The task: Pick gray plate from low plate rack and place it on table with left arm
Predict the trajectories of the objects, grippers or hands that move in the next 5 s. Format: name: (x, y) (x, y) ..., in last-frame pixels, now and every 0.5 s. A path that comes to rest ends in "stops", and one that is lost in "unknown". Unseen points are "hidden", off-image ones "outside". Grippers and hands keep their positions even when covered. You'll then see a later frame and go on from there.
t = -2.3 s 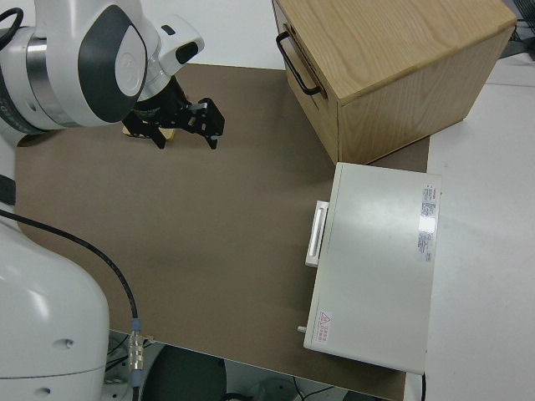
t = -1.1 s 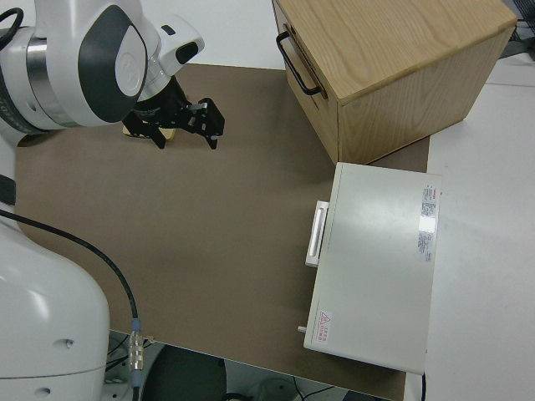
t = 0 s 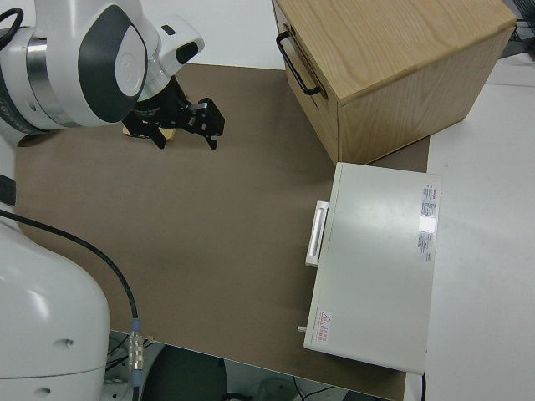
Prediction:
gray plate: hidden hidden hidden (16, 209) (25, 215) stops

